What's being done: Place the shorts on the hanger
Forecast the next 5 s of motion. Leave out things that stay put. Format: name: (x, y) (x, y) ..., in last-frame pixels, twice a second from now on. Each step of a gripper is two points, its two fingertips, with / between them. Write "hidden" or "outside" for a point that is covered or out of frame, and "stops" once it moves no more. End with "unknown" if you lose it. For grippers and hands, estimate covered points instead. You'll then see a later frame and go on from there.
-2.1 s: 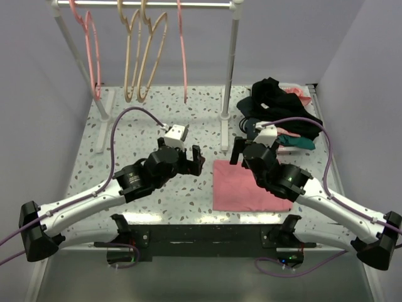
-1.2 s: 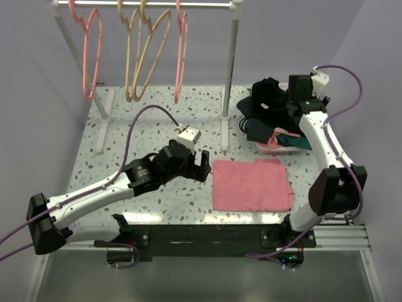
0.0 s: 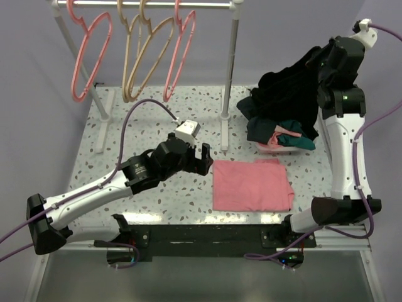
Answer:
black shorts: (291, 94) (291, 85) (285, 93) (281, 96) (278, 98) (267, 101) (222, 110) (203, 176) (201, 184) stops
robot's left gripper: (191, 153)/(212, 161) (189, 138)/(210, 144) (237, 109)/(252, 112) (242, 114)/(256, 117) (248, 113)/(259, 114) (231, 87)/(231, 87) (187, 57)/(187, 57) (181, 143)/(181, 143) (179, 151)/(190, 156) (162, 61)/(181, 66) (173, 45)/(188, 47)
robot's right gripper: (316, 52)/(316, 53) (317, 22)/(317, 22) (309, 23)/(309, 23) (304, 27)/(304, 27) (302, 30)/(302, 30) (304, 39)/(304, 39) (295, 32)/(295, 32) (244, 133)/(244, 133) (238, 147)/(245, 148) (234, 143)/(243, 144) (230, 146)/(240, 147)

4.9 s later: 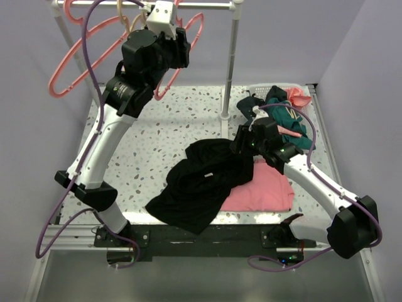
pink plastic hanger: (180, 49) (180, 48) (182, 43) (177, 45) (181, 46) (178, 48) (180, 48) (176, 47) (176, 43) (177, 58) (181, 109)
robot's left gripper: (174, 42)/(189, 44) (171, 56)/(183, 59) (173, 67)/(180, 69) (171, 63)/(181, 65) (158, 44)/(170, 47) (171, 56)/(178, 58) (172, 64)/(176, 65) (169, 66)/(170, 66) (169, 61)/(170, 61) (166, 77)/(167, 78) (164, 130)/(165, 131)

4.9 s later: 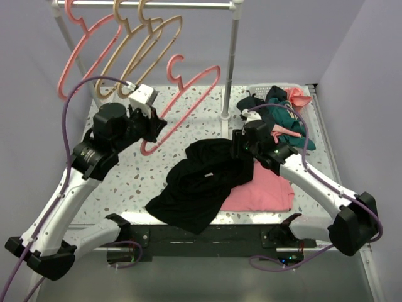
black shorts: (201, 184) (201, 184) (201, 184) (201, 184) (201, 183) (199, 174) (196, 159) (195, 146) (193, 145) (190, 142) (186, 138)
pink plastic hanger: (181, 103) (182, 149) (183, 167) (184, 173) (190, 167) (186, 152) (176, 140) (173, 131) (171, 130) (169, 129) (165, 124)
robot's left gripper: (165, 121)/(166, 121) (163, 163)/(164, 163) (164, 179)/(165, 179) (165, 183)/(166, 184) (174, 180)/(175, 180) (176, 170)/(177, 170) (166, 161)/(166, 161) (165, 155)/(166, 156) (163, 154)/(164, 155) (163, 153)/(164, 153) (161, 151)/(162, 151)
robot's right gripper: (231, 150)/(240, 149) (242, 164)/(249, 163) (241, 168)/(247, 168) (241, 163)/(241, 163) (234, 150)/(234, 150) (205, 133)/(205, 133) (196, 149)/(206, 145) (189, 172)/(202, 170) (181, 165)/(195, 166) (181, 159)/(193, 161) (183, 159)/(183, 160)

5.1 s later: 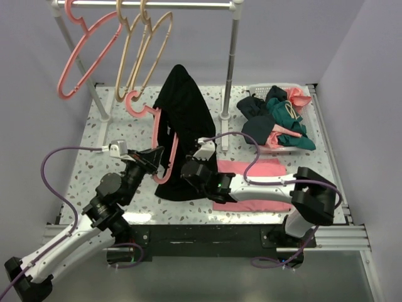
black shorts: (184, 136) (183, 134) (188, 140) (196, 154) (196, 155) (196, 154) (195, 149) (194, 143) (187, 160) stops
pink plastic hanger: (163, 122) (170, 119) (180, 127) (187, 155) (188, 157) (190, 155) (195, 141) (193, 122) (187, 143) (187, 142) (191, 135)
robot's left gripper: (161, 146)/(162, 146) (167, 137)/(168, 137) (175, 147)/(176, 147) (180, 181)/(181, 181) (183, 176)/(190, 177) (188, 163)/(190, 163) (195, 141)/(195, 141) (188, 128)/(188, 128) (182, 148)/(182, 148) (182, 146)/(183, 146) (181, 143)/(182, 144)
robot's right gripper: (182, 162)/(182, 162) (182, 174)/(182, 174) (179, 159)/(179, 159) (191, 188)/(191, 188) (195, 192)/(196, 192) (196, 192)/(196, 192) (190, 158)/(190, 158) (197, 147)/(199, 146) (202, 162)/(216, 155) (195, 153)/(202, 149) (221, 104)/(222, 104)

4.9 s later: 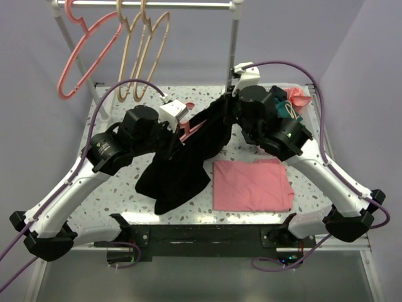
black shorts: (186, 159) (184, 166) (188, 169) (190, 166) (190, 165) (191, 165) (192, 164) (191, 162) (186, 157) (181, 139) (190, 117)
pink plastic hanger: (192, 133) (190, 140) (197, 142) (198, 141) (199, 139) (199, 138) (198, 136) (195, 132) (188, 123) (177, 97) (193, 62)
robot's left gripper: (182, 145)/(182, 145) (183, 145)/(184, 145) (192, 146)/(192, 146) (193, 145)/(193, 145) (191, 143)/(193, 144) (167, 132)/(182, 144) (162, 156)/(175, 166) (170, 161)/(172, 162) (167, 156)/(169, 157) (163, 127)/(165, 128) (183, 93)/(186, 94)
robot's right gripper: (223, 103)/(223, 103) (208, 127)/(215, 124) (191, 127)/(198, 122) (186, 129)/(194, 123) (189, 125)/(191, 124) (190, 126)/(192, 124) (188, 121)/(191, 119) (185, 121)/(188, 119) (188, 125)/(212, 112) (224, 131)/(249, 127) (224, 145)/(246, 144)

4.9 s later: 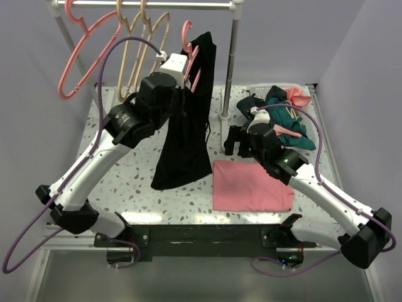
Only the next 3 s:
black shorts: (188, 122) (201, 87) (201, 87) (200, 88) (200, 90) stops
pink plastic hanger: (192, 65) (202, 42) (205, 40) (208, 39) (208, 41) stops
robot's left gripper: (181, 97)/(183, 98) (190, 69)/(193, 70) (194, 64)/(196, 65) (196, 66)/(201, 67) (171, 71)/(198, 78) (178, 145)/(199, 156) (179, 169)/(198, 175)
robot's right gripper: (225, 144)/(247, 143) (224, 146)/(245, 145) (228, 147)/(250, 145) (230, 149)/(252, 147) (231, 144)/(253, 143) (233, 152)/(255, 151) (242, 158)/(264, 159)

